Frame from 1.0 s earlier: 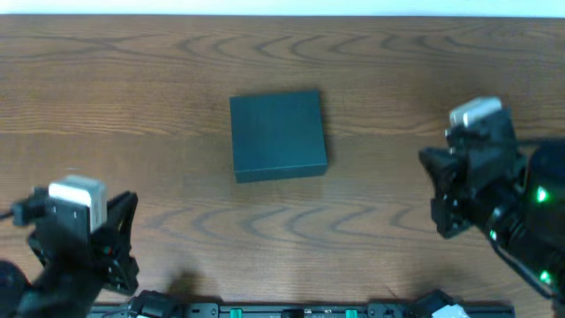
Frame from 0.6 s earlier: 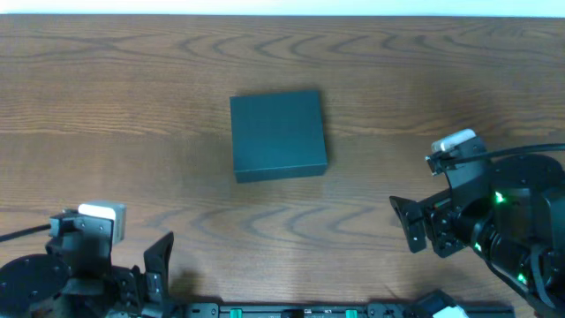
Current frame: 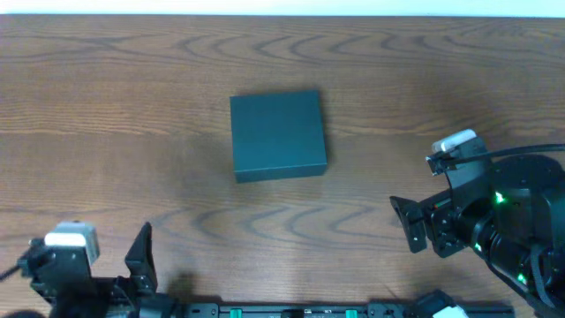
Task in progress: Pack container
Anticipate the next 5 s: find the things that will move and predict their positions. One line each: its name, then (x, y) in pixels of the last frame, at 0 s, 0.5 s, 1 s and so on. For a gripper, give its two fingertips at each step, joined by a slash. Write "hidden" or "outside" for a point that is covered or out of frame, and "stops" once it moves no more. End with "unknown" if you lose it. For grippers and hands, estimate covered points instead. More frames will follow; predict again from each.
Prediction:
robot's left gripper: (83, 222)/(148, 222) (128, 205)/(176, 201) (145, 203)/(189, 201) stops
robot's right gripper: (393, 200)/(451, 173) (393, 200)/(451, 173) (393, 200)/(451, 173) (393, 200)/(451, 173) (394, 172)/(455, 144) (399, 193)/(453, 178) (383, 213)/(430, 201) (380, 217)/(424, 206) stops

